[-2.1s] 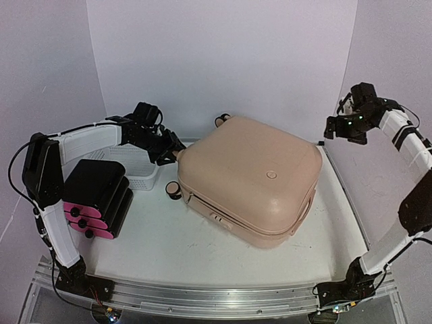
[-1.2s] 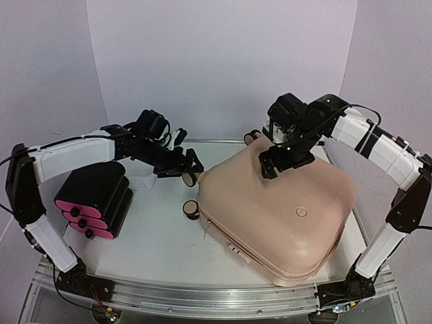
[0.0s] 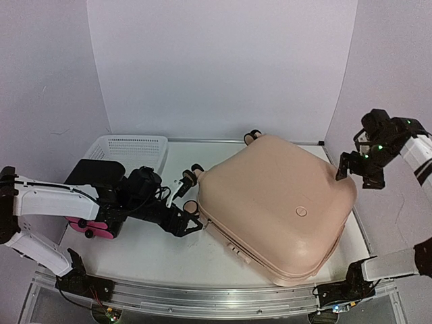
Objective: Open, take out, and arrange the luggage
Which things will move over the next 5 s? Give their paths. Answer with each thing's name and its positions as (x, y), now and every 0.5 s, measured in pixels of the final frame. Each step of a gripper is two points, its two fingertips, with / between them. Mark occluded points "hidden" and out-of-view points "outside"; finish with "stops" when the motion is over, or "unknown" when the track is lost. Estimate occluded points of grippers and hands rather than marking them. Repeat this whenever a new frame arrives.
pink hard-shell suitcase: (274, 207) (273, 205) (274, 191) stops
robot's left gripper: (186, 216)/(201, 226) (201, 211)/(215, 218) (208, 217)/(223, 226) (215, 219)/(229, 229) (216, 216)/(223, 221) (218, 218)/(220, 220) (218, 219)/(219, 220) (205, 210)/(216, 217) (220, 220)/(229, 226) (226, 217)/(230, 219) (219, 218)/(225, 219)
robot's right gripper: (336, 178)/(363, 186) (329, 184)/(351, 199) (324, 157)/(344, 170) (326, 161)/(347, 173) (320, 166)/(342, 175) (315, 166)/(334, 171) (303, 169)/(321, 170) (284, 177)/(302, 174) stops

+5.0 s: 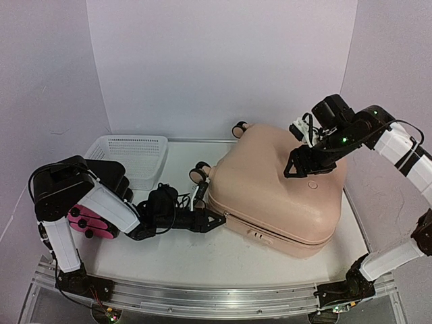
pink hard-shell suitcase: (276, 189) (276, 189) (276, 189) (276, 189) (275, 190) (275, 190) (275, 190) (273, 192) (274, 193) (277, 194) (285, 193)
robot's left gripper: (219, 218)/(225, 219) (224, 219)/(229, 220) (227, 218)/(227, 219) (216, 215)/(216, 215) (216, 216)/(216, 216) (219, 219)/(219, 219) (215, 218)/(215, 218) (202, 215)/(202, 215) (198, 212)/(198, 212) (198, 204)/(198, 204) (214, 187)/(214, 188)
robot's right gripper: (285, 174)/(302, 172) (285, 174)/(301, 172) (285, 175)/(300, 173) (253, 174)/(272, 163) (205, 173)/(219, 157) (194, 179)/(207, 162) (195, 177)/(203, 167) (193, 182)/(199, 172) (196, 185)/(201, 176) (199, 188)/(203, 178) (207, 195)/(210, 185)

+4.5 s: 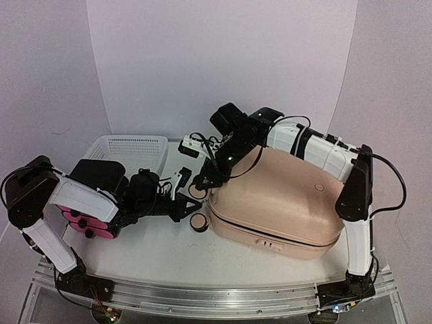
pink hard-shell suitcase: (277, 194) (286, 193) (294, 193) (298, 193) (297, 193) (296, 194) (296, 194) (296, 194) (297, 194) (297, 191) (294, 185)
robot's left gripper: (199, 203)/(199, 203) (215, 186)/(215, 186) (226, 161)/(226, 161) (235, 156)/(236, 156) (189, 142)/(199, 137) (188, 165)/(195, 168) (191, 196)/(199, 204) (220, 199)/(228, 215) (233, 213)/(235, 220) (227, 197)/(231, 201) (225, 141)/(231, 141)
robot's right gripper: (199, 188)/(203, 178) (208, 196)/(210, 186) (228, 219)/(227, 209) (231, 217)/(230, 207) (223, 210)/(226, 199) (223, 206)/(234, 189) (279, 161)/(304, 149) (307, 166)/(332, 160) (322, 171)/(347, 163) (355, 156)/(385, 150) (350, 142)/(373, 153)

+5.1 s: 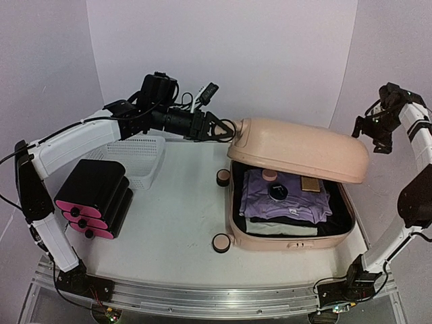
pink hard-shell suitcase: (294, 184) (281, 171) (267, 158) (262, 152) (262, 152) (261, 152) (265, 148) (270, 141) (280, 136) (289, 132) (290, 131)
robot's left gripper: (224, 133)/(231, 132) (213, 106)/(220, 102) (196, 87)/(204, 81) (196, 85)/(204, 79) (195, 83)/(203, 77) (195, 83)/(203, 77) (157, 112)/(177, 101) (216, 183)/(236, 177) (234, 190)/(241, 188) (244, 178)/(250, 175) (244, 174)/(260, 168)
robot's right gripper: (352, 139)/(375, 151) (361, 138)/(384, 149) (342, 137)/(360, 150) (307, 103)/(320, 111) (291, 98)/(299, 103) (289, 98)/(290, 98) (297, 99)/(297, 99) (312, 99)/(313, 100) (321, 99)/(321, 99) (328, 99)/(329, 99) (322, 103)/(338, 109)

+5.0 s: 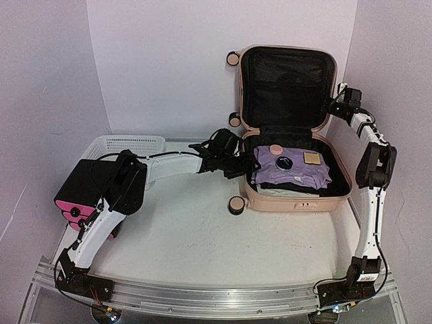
black and pink drawer box: (95, 198) (95, 198) (95, 198) (95, 198) (105, 200) (128, 203) (148, 201) (162, 196) (163, 195) (157, 195) (156, 195)
robot's left gripper: (244, 173)/(260, 168) (214, 148)/(235, 148) (77, 149)/(103, 146) (55, 176)/(80, 167) (68, 185)/(88, 172) (97, 207)/(111, 189) (124, 214)/(137, 197) (148, 203)/(162, 191) (120, 158)/(143, 154) (119, 176)/(142, 174) (119, 180)/(142, 178)
robot's right gripper: (322, 103)/(339, 109) (308, 118)/(329, 124) (257, 174)/(279, 176) (208, 195)/(231, 194) (195, 198)/(218, 198) (186, 196)/(209, 198) (205, 184)/(227, 190) (213, 190)/(233, 188) (193, 203)/(208, 199) (173, 206)/(184, 202) (190, 223)/(209, 212)

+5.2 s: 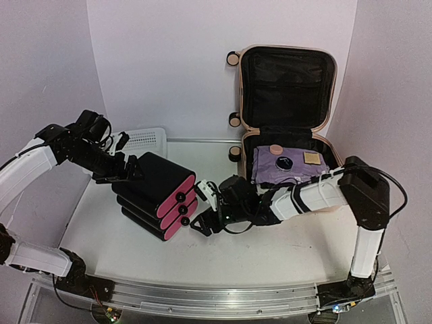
black and pink drawer box: (156, 195) (156, 195) (156, 195) (159, 198) (163, 201) stops
robot's right gripper: (191, 226)/(206, 215) (184, 229)/(195, 219) (180, 223)/(189, 214) (183, 221)/(188, 216) (203, 233)/(208, 227) (206, 239)/(218, 226) (244, 196)/(268, 179) (281, 160)/(304, 162) (277, 167)/(297, 168) (278, 166)/(294, 166) (276, 166)/(290, 166)

